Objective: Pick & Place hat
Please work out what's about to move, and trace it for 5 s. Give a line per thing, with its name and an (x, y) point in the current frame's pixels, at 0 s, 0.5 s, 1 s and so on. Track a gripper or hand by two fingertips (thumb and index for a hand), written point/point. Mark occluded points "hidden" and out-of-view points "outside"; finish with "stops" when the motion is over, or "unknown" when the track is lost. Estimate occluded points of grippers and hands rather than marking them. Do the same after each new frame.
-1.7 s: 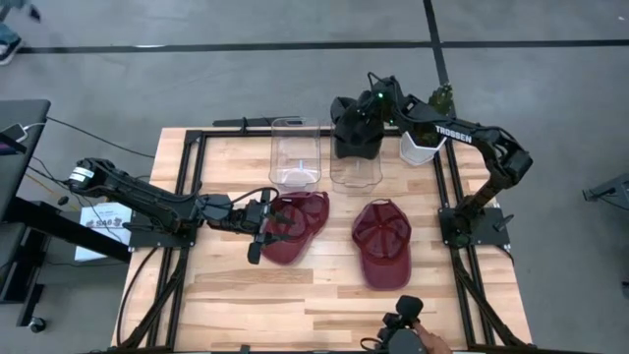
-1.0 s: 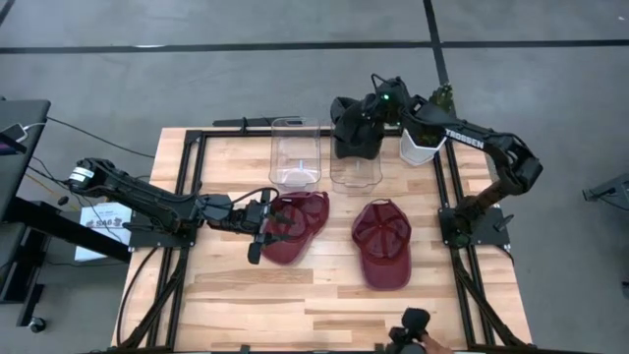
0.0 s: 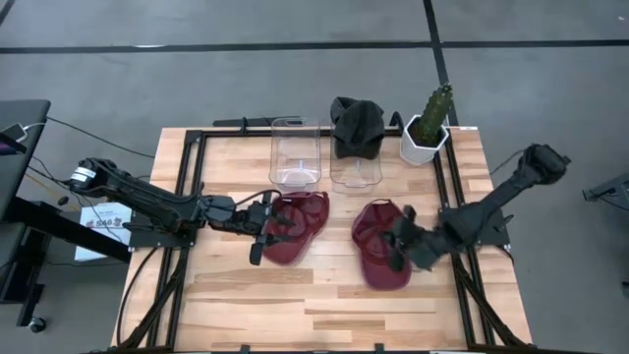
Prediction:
maroon baseball cap: (382, 244) (382, 244) (382, 244) (382, 244) (382, 244) (374, 248) (367, 252) (353, 235) (339, 234) (329, 238) (321, 237)
robot's left gripper: (296, 226)/(294, 238) (297, 224)/(296, 236) (299, 211)/(298, 223) (298, 216)/(297, 228) (298, 216)/(297, 228) (298, 215)/(297, 228) (298, 215)/(297, 228) (298, 215)/(297, 228) (297, 199)/(298, 211) (294, 189)/(298, 200) (304, 176)/(311, 185)
robot's right gripper: (374, 233)/(374, 233) (401, 255)/(401, 255) (414, 250)/(414, 250) (411, 254)/(415, 250) (408, 258)/(412, 253) (402, 261)/(406, 255) (393, 256)/(393, 256) (384, 234)/(384, 234) (372, 230)/(372, 230) (357, 239)/(357, 238) (349, 225)/(349, 224)

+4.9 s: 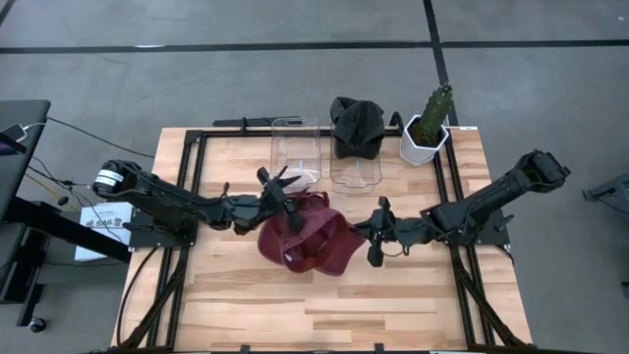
maroon baseball cap: (321, 241) (321, 224) (321, 208) (319, 198) (319, 206) (319, 213) (314, 218) (307, 218) (307, 214) (310, 207) (313, 204)
robot's left gripper: (302, 177)/(308, 187) (297, 157)/(305, 163) (300, 147)/(307, 152) (286, 132)/(292, 136) (268, 159)/(274, 164) (273, 173)/(279, 179) (291, 155)/(297, 161) (291, 142)/(297, 148) (282, 128)/(289, 133) (276, 133)/(283, 140) (302, 157)/(307, 164)
robot's right gripper: (349, 228)/(349, 228) (347, 221)/(347, 221) (346, 197)/(346, 197) (346, 187)/(346, 187) (345, 197)/(345, 197) (351, 201)/(351, 201) (340, 205)/(340, 205) (328, 208)/(328, 208) (325, 209)/(325, 209) (333, 193)/(333, 193) (333, 193)/(333, 193)

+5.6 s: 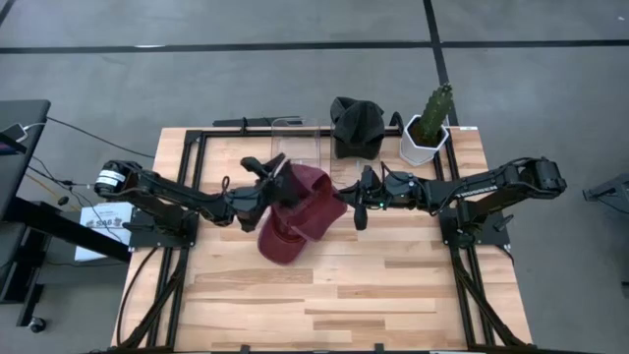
maroon baseball cap: (311, 202) (309, 206) (309, 207) (310, 209) (308, 209) (308, 220) (309, 228) (310, 234) (311, 238) (311, 240) (309, 234)
robot's left gripper: (284, 154)/(289, 159) (281, 144)/(288, 149) (287, 149)/(293, 155) (295, 175)/(301, 182) (291, 191)/(296, 199) (283, 212)/(286, 220) (285, 207)/(287, 215) (287, 214)/(289, 222) stops
robot's right gripper: (333, 195)/(333, 194) (333, 197)/(333, 197) (333, 197)/(333, 196) (333, 197)/(333, 197) (334, 195)/(334, 195) (336, 205)/(336, 205) (342, 215)/(342, 215) (344, 221)/(344, 221) (344, 226)/(344, 226) (344, 225)/(344, 225) (342, 219)/(342, 219)

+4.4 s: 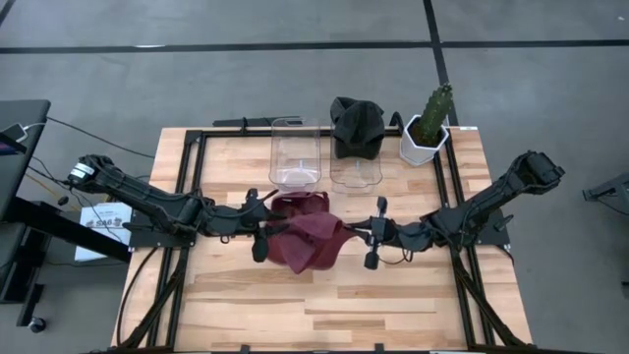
maroon baseball cap: (312, 241) (310, 235) (309, 232) (305, 230) (299, 229) (293, 232) (290, 200) (288, 178) (287, 161) (286, 144) (289, 126)
robot's left gripper: (287, 218)/(289, 226) (286, 218)/(287, 226) (290, 208)/(291, 213) (293, 212)/(293, 212) (293, 212)/(293, 212) (291, 218)/(291, 218) (282, 178)/(282, 178) (276, 134)/(276, 134) (282, 124)/(282, 124) (281, 120)/(281, 120) (287, 108)/(287, 108)
robot's right gripper: (345, 227)/(345, 226) (343, 220)/(343, 219) (342, 219)/(343, 219) (341, 219)/(341, 217) (340, 223)/(342, 215) (345, 224)/(347, 215) (357, 221)/(359, 213) (354, 196)/(358, 189) (357, 168)/(361, 161) (364, 145)/(370, 140) (366, 144)/(371, 139)

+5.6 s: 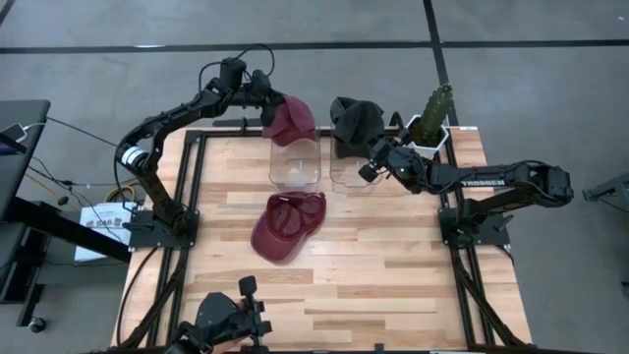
hand on the left: (246, 338)/(242, 317) (246, 334)/(238, 309) (244, 330)/(235, 301) (239, 326)/(232, 302) (241, 326)/(235, 301) outside outside outside outside outside outside
robot's left gripper: (287, 100)/(287, 101) (281, 85)/(284, 91) (283, 90)/(286, 96) (278, 86)/(281, 92) (281, 88)/(284, 94) (274, 78)/(277, 84) (278, 91)/(281, 97) (292, 161)/(294, 168) (284, 223)/(286, 230) (275, 222)/(277, 226) (264, 211)/(267, 214)
robot's right gripper: (367, 143)/(372, 137) (364, 145)/(370, 139) (364, 145)/(370, 140) (365, 147)/(370, 141) (366, 148)/(371, 142) (366, 149)/(371, 143) (364, 153)/(369, 147) (346, 181)/(350, 173) (346, 222)/(347, 214) (351, 243)/(351, 235) (351, 243)/(351, 234)

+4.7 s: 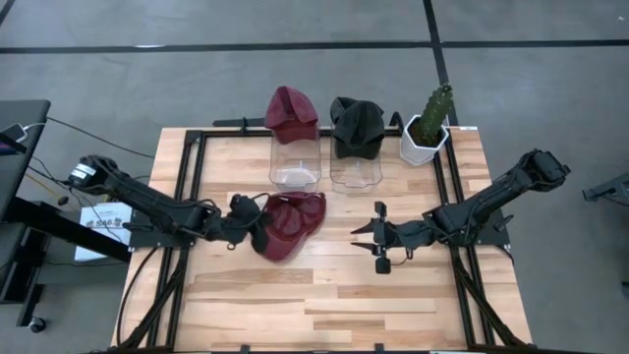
maroon baseball cap: (289, 225) (289, 225) (289, 225) (289, 225) (289, 225) (287, 225) (292, 231) (304, 233) (316, 234) (321, 229) (325, 224)
robot's left gripper: (271, 214)/(274, 218) (263, 214)/(266, 218) (262, 211)/(265, 214) (259, 211)/(262, 215) (260, 215)/(263, 218) (260, 219)/(262, 222) (266, 224)/(267, 225) (279, 236)/(279, 237) (285, 227)/(285, 228) (294, 217)/(294, 218) (293, 217)/(293, 218)
robot's right gripper: (351, 243)/(351, 234) (351, 243)/(351, 234) (351, 243)/(351, 234) (351, 243)/(351, 234) (351, 243)/(351, 234) (351, 243)/(351, 234) (351, 243)/(351, 234) (350, 231)/(351, 222) (367, 191)/(373, 185) (378, 174)/(386, 170) (380, 174)/(387, 170)

